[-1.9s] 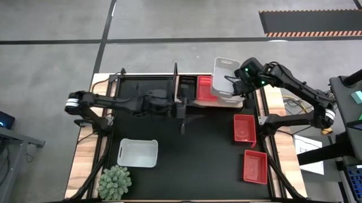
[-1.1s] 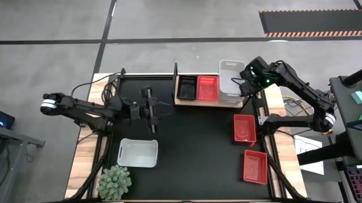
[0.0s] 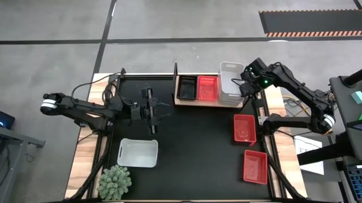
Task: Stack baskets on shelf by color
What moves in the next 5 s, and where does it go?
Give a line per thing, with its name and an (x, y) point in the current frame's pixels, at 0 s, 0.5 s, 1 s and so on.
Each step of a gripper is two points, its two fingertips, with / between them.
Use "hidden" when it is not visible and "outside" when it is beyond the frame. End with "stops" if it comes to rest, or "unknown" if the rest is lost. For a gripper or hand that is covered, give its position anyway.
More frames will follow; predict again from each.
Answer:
right gripper: (242, 83)/(244, 83) (245, 82)/(247, 82) (245, 83)/(247, 83) (245, 82)/(247, 82) (245, 82)/(247, 82) (245, 82)/(248, 82) (243, 82)/(250, 84) (241, 82)/(249, 84) (234, 84)/(240, 89) (228, 98)/(232, 105) (226, 112)/(227, 121)

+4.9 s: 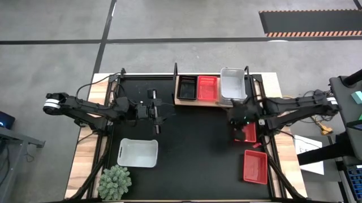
red plastic basket: (244, 129) (244, 129) (244, 129) (244, 129) (244, 129) (241, 132) (234, 132) (223, 118) (211, 94) (207, 83) (207, 85)
left gripper: (175, 114)/(174, 105) (176, 114)/(175, 105) (176, 114)/(175, 105) (176, 114)/(175, 105) (176, 114)/(175, 105) (176, 114)/(175, 105) (173, 114)/(172, 105) (170, 113)/(168, 104) stops
right gripper: (224, 109)/(225, 119) (232, 122)/(235, 131) (238, 130)/(242, 139) (239, 133)/(243, 142) (242, 138)/(243, 142) (239, 142)/(239, 145) (231, 142)/(231, 145) (221, 129)/(221, 131) (210, 104)/(210, 106) (206, 94)/(206, 96) (207, 94)/(207, 98)

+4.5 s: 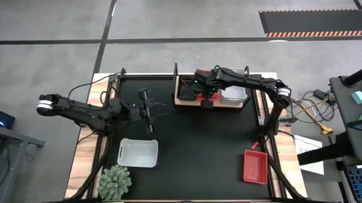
left gripper: (169, 113)/(167, 104) (169, 113)/(167, 104) (169, 113)/(167, 104) (169, 113)/(167, 104) (169, 113)/(167, 104) (168, 113)/(167, 104) (168, 113)/(166, 104) (167, 113)/(166, 104) (171, 124)/(171, 115) (178, 142)/(180, 134) (160, 147)/(164, 140)
right gripper: (206, 94)/(206, 96) (207, 94)/(207, 98) (207, 94)/(207, 99) (205, 98)/(205, 105) (200, 104)/(201, 114) (199, 107)/(200, 117) (200, 107)/(201, 117) (201, 108)/(202, 117) (201, 114)/(203, 123) (200, 122)/(204, 132) (202, 123)/(206, 133)

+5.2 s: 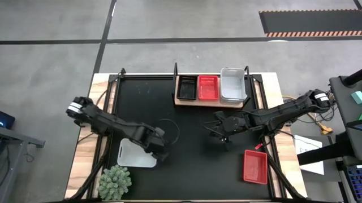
white plastic basket: (138, 153) (138, 153) (138, 153) (144, 141) (161, 130) stops
left gripper: (153, 149)/(157, 142) (152, 152)/(158, 148) (154, 151)/(157, 149) (158, 145)/(159, 144) (165, 144)/(166, 145) (164, 142)/(167, 148) (176, 141)/(179, 135) (183, 138)/(186, 130) (189, 135)/(192, 127) (189, 134)/(192, 127) (188, 127)/(189, 118)
right gripper: (203, 123)/(206, 133) (203, 123)/(206, 133) (203, 123)/(206, 133) (203, 123)/(206, 133) (203, 123)/(206, 133) (203, 123)/(207, 133) (212, 132)/(216, 141) (230, 147)/(234, 155) (249, 163)/(253, 171) (252, 174)/(254, 181) (252, 178)/(253, 181)

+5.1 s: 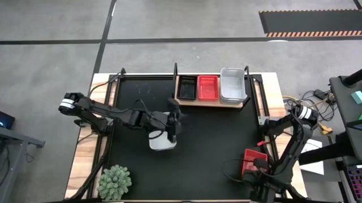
red plastic basket: (254, 166) (230, 152) (207, 127) (205, 90) (208, 82) (208, 86) stops
left gripper: (188, 125)/(188, 116) (181, 119)/(180, 111) (172, 116)/(171, 108) (171, 115)/(170, 108) (171, 114)/(170, 107) (171, 114)/(170, 107) (171, 114)/(170, 107) (171, 113)/(170, 106) (171, 113)/(170, 105) (183, 118)/(182, 110) (187, 128)/(187, 120)
right gripper: (252, 179)/(253, 181) (228, 164)/(229, 166) (207, 139)/(208, 142) (205, 102)/(205, 104) (208, 93)/(208, 95) (207, 96)/(207, 98) (207, 96)/(207, 100) (208, 92)/(208, 99) (210, 86)/(210, 96) (214, 93)/(212, 104) (222, 108)/(221, 117)

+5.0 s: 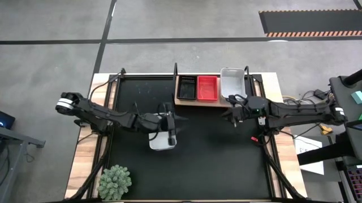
white plastic basket: (162, 131) (162, 131) (162, 131) (162, 131) (162, 131) (168, 133) (178, 136) stops
left gripper: (187, 127)/(187, 119) (180, 139)/(182, 131) (170, 144)/(172, 136) (164, 148)/(166, 140) (162, 149)/(163, 144) (167, 150)/(167, 147) (176, 153)/(177, 150) (179, 152)/(181, 147) (183, 147)/(188, 139) (180, 141)/(183, 134) (177, 136)/(178, 129)
right gripper: (222, 107)/(221, 116) (221, 117)/(224, 121) (221, 118)/(224, 122) (220, 118)/(224, 122) (220, 118)/(223, 122) (220, 118)/(223, 122) (220, 118)/(223, 122) (220, 118)/(223, 122) (218, 119)/(222, 123) (206, 126)/(209, 132) (195, 133)/(196, 141)

